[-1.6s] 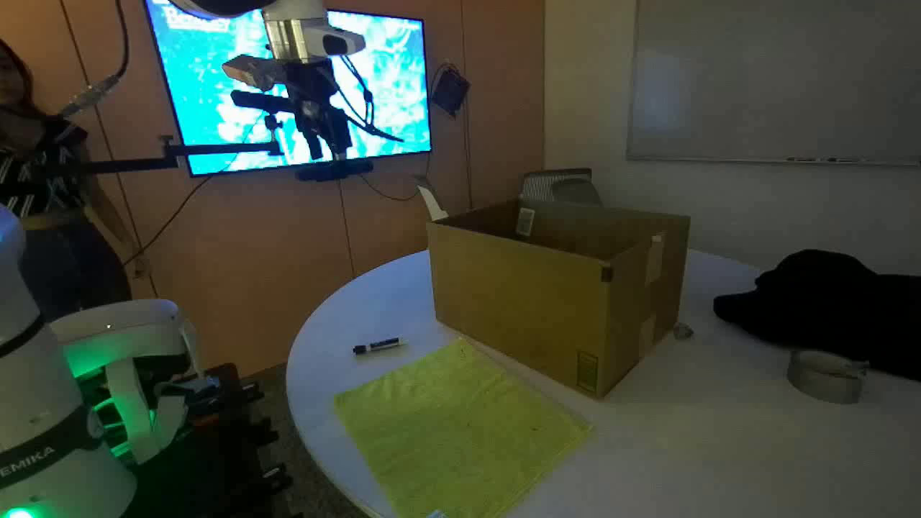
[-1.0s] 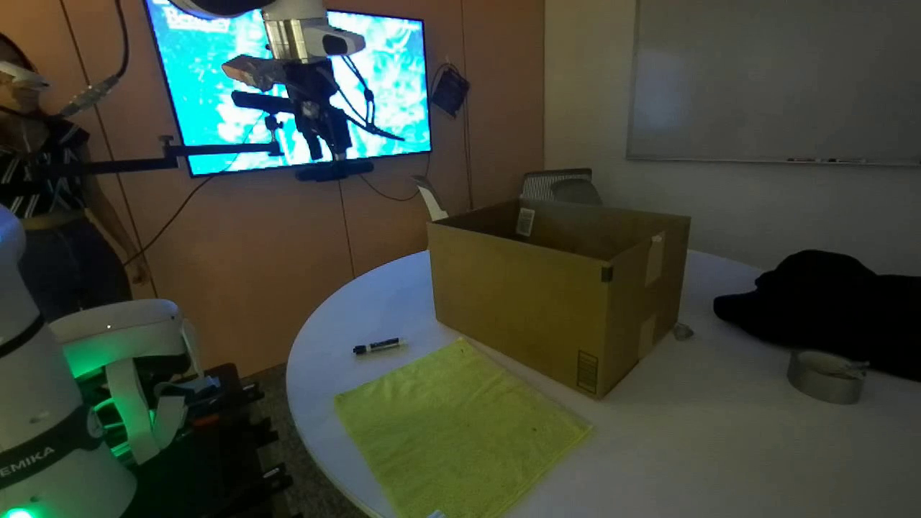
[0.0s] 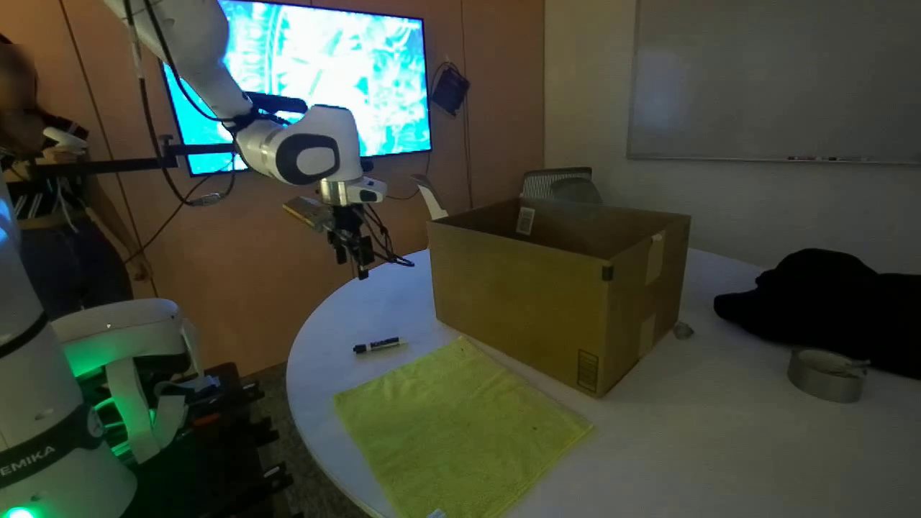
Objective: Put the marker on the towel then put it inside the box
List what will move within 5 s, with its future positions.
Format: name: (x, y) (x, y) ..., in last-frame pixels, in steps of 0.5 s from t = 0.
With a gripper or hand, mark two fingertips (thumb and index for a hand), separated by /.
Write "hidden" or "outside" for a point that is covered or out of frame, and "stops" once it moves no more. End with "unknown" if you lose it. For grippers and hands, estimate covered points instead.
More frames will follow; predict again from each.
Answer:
black and white marker: (378, 345) (378, 345) (378, 345) (378, 345) (378, 345) (384, 341) (396, 336) (433, 348) (437, 377) (437, 400) (437, 400)
human hand on the left: (66, 141)/(78, 147) (69, 161)/(80, 167) (71, 181)/(82, 188) (71, 187)/(83, 194) (69, 183)/(82, 189) (69, 183)/(82, 189) outside outside outside outside outside
gripper: (364, 278)/(343, 264) (364, 309)/(343, 294) (371, 328)/(350, 315) (385, 345)/(365, 332) (382, 351)/(364, 339) (377, 348)/(371, 344) (389, 342)/(385, 340) (437, 356)/(433, 354) (437, 384)/(433, 382) (433, 400)/(423, 392) (436, 359)/(418, 350)

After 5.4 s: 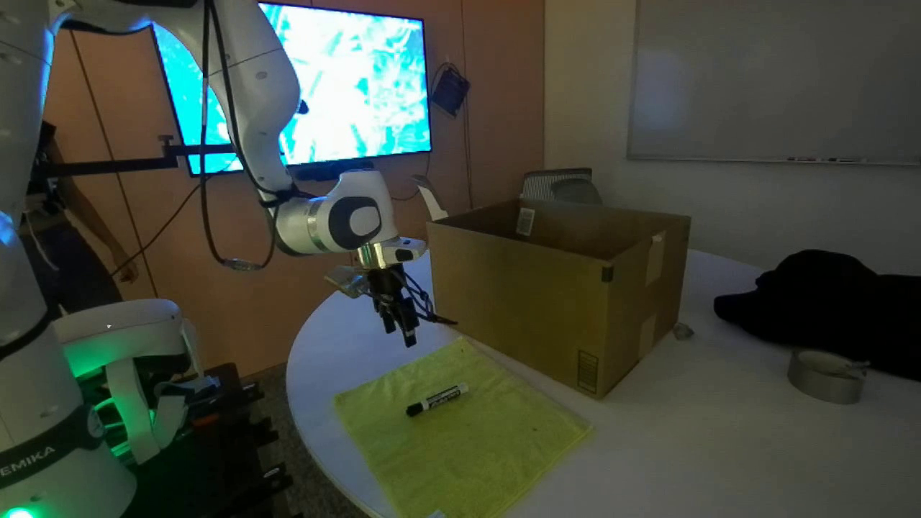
yellow towel: (456, 430) (456, 430) (456, 430) (454, 428) (452, 426) (453, 433) (455, 443) stops
gripper: (411, 344)/(392, 332) (406, 364)/(385, 347) (410, 382)/(387, 361) (407, 383)/(395, 371) (408, 360)/(407, 359) (426, 339)/(424, 338) (446, 388)/(446, 386) (423, 403)/(420, 387) (418, 385)/(409, 362) (422, 403)/(412, 377) (450, 429)/(436, 399)

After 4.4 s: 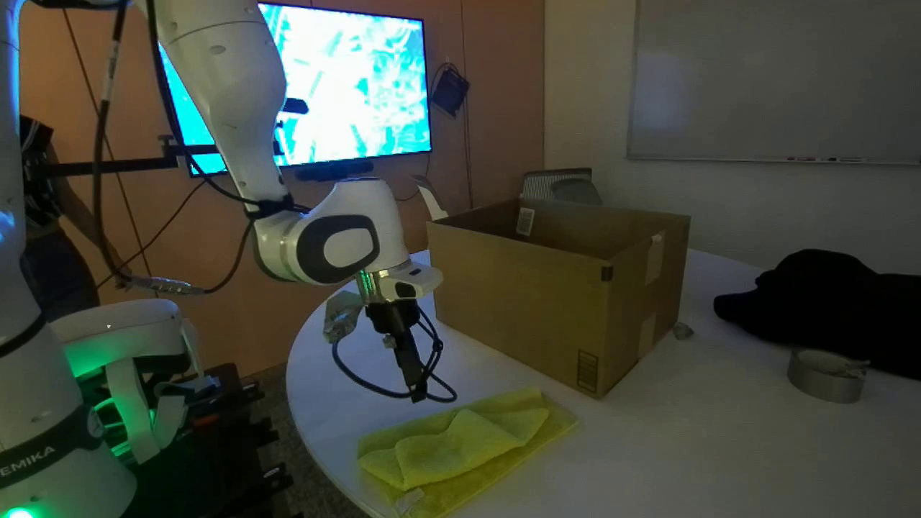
yellow towel: (458, 450) (458, 450) (458, 450) (457, 448) (441, 408) (425, 368) (414, 316) (434, 205) (474, 177) (496, 212) (518, 248)
human hand on the left: outside outside outside outside outside outside outside (92, 20)/(110, 29) (171, 46)/(189, 55) outside outside
human hand on the right: (127, 278)/(121, 289) (127, 279)/(120, 290) (127, 280)/(120, 291) (127, 281)/(120, 292) (128, 280)/(121, 291) (130, 279)/(123, 290) (135, 277)/(128, 288) (160, 271)/(154, 283) stops
gripper: (419, 397)/(409, 372) (445, 423)/(432, 394) (460, 453)/(444, 420) (458, 454)/(445, 431) (443, 442)/(440, 438) (420, 406)/(420, 406) (427, 309)/(427, 309) (443, 185)/(443, 185) (486, 168)/(485, 168) (519, 202)/(518, 202) (533, 242)/(527, 242)

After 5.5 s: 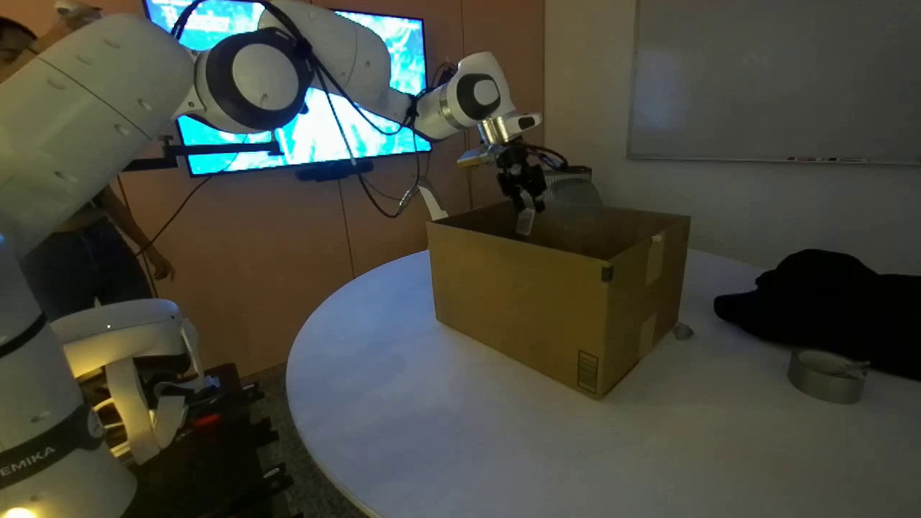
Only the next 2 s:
human hand on the right: (164, 269)/(158, 281) (149, 277)/(142, 289) (134, 283)/(126, 295) stops
gripper: (542, 211)/(524, 212) (530, 146)/(506, 148) (486, 134)/(463, 135) (423, 145)/(405, 143) (357, 183)/(343, 178)

